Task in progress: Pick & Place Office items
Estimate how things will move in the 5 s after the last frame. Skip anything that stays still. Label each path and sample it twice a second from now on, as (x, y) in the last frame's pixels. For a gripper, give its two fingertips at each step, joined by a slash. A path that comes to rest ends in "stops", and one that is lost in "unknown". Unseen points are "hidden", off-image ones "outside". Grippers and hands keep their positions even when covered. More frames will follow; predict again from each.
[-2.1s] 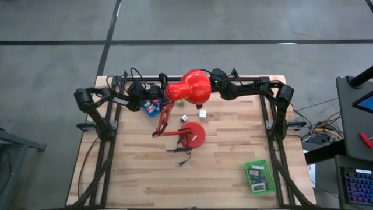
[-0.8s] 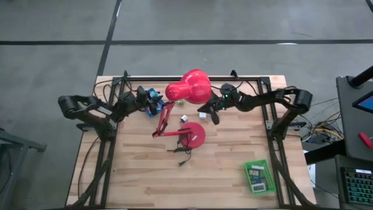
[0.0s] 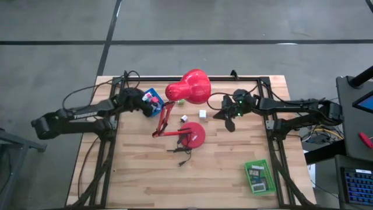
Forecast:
light blue charger: (145, 98) (148, 100) (151, 103) hidden hidden hidden (151, 105) stops
robot's left gripper: (149, 101)/(152, 103) (149, 104)/(152, 106) (150, 103)/(155, 106) (151, 97)/(156, 102) (152, 89)/(156, 96) (157, 96)/(160, 104) (159, 100)/(160, 108) (158, 101)/(159, 110) stops
robot's right gripper: (213, 118)/(213, 118) (213, 120)/(213, 120) (213, 120)/(213, 120) (213, 120)/(213, 120) (213, 121)/(213, 120) (213, 123)/(213, 117) (203, 121)/(207, 114) (199, 115)/(206, 109) (199, 117)/(208, 112) (196, 117)/(204, 113) (198, 122)/(205, 116)

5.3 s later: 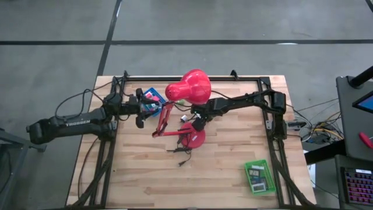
white cube charger: hidden hidden hidden hidden hidden hidden hidden (203, 111) (207, 113) (209, 117) (226, 131)
robot's right gripper: (200, 122)/(205, 117) (198, 123)/(201, 116) (196, 124)/(198, 117) (196, 125)/(197, 118) (196, 125)/(197, 120) (198, 125)/(199, 120) (201, 119)/(202, 114) (200, 116)/(201, 110) (206, 118)/(207, 112) (208, 123)/(208, 116) (226, 137)/(223, 130)

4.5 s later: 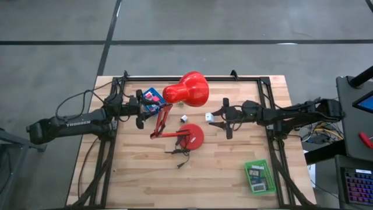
white cube charger: (209, 117) (226, 131) (235, 146) (245, 158) (251, 169) (255, 174) (252, 169) (248, 163) (240, 153) (221, 144) (201, 120)
robot's right gripper: (208, 123)/(208, 116) (226, 137)/(223, 130) (236, 155)/(232, 149) (247, 165)/(244, 158) (251, 175)/(252, 168) (256, 180)/(258, 174) (258, 180)/(261, 174) (257, 176)/(259, 170) (239, 157)/(241, 150) (222, 152)/(221, 145) (200, 124)/(199, 118)

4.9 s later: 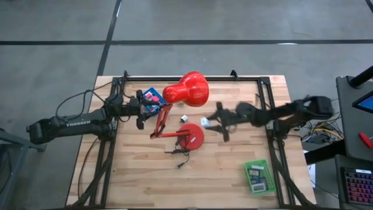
white cube charger: (205, 122) (184, 110) (170, 104) (161, 100) (156, 99) (157, 100) (159, 100) stops
robot's left gripper: (158, 104)/(159, 113) (156, 101)/(158, 109) (152, 96)/(156, 103) (146, 89)/(151, 96) stops
robot's right gripper: (206, 129)/(204, 123) (179, 115)/(178, 109) (170, 105)/(168, 99) (160, 102)/(159, 97) (156, 104)/(156, 100) (158, 104)/(158, 100) (159, 103)/(159, 100) (157, 104)/(158, 97) (159, 103)/(160, 96) (167, 105)/(168, 97) (167, 106)/(165, 99)

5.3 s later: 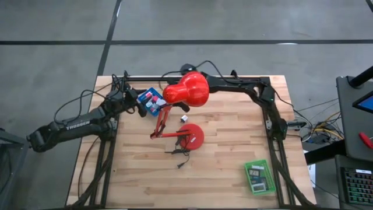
robot's left gripper: (147, 90)/(152, 97) (148, 91)/(152, 98) (148, 91)/(152, 98) (148, 91)/(152, 98) (156, 98)/(158, 105) (169, 98)/(171, 105) (178, 97)/(179, 104) (178, 96)/(178, 103) (179, 97)/(178, 104) stops
robot's right gripper: (164, 107)/(161, 99) (180, 108)/(178, 100) (189, 107)/(188, 100) (189, 98)/(189, 91) (183, 104)/(182, 97) (187, 102)/(185, 95) (196, 104)/(194, 96) (198, 108)/(196, 100) stops

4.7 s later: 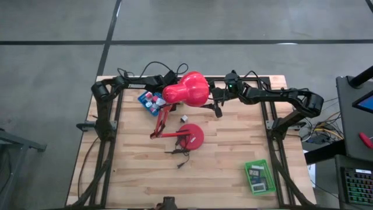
green charger: (181, 102) (181, 101) hidden hidden (162, 89) (160, 90) (155, 92) (154, 96) (155, 99) stops
robot's left gripper: (179, 98)/(179, 104) (178, 98)/(178, 102) (181, 95)/(181, 98) (175, 88)/(176, 92) (163, 88)/(164, 91) (159, 89)/(160, 92) (152, 91)/(154, 94) (149, 97)/(151, 100) stops

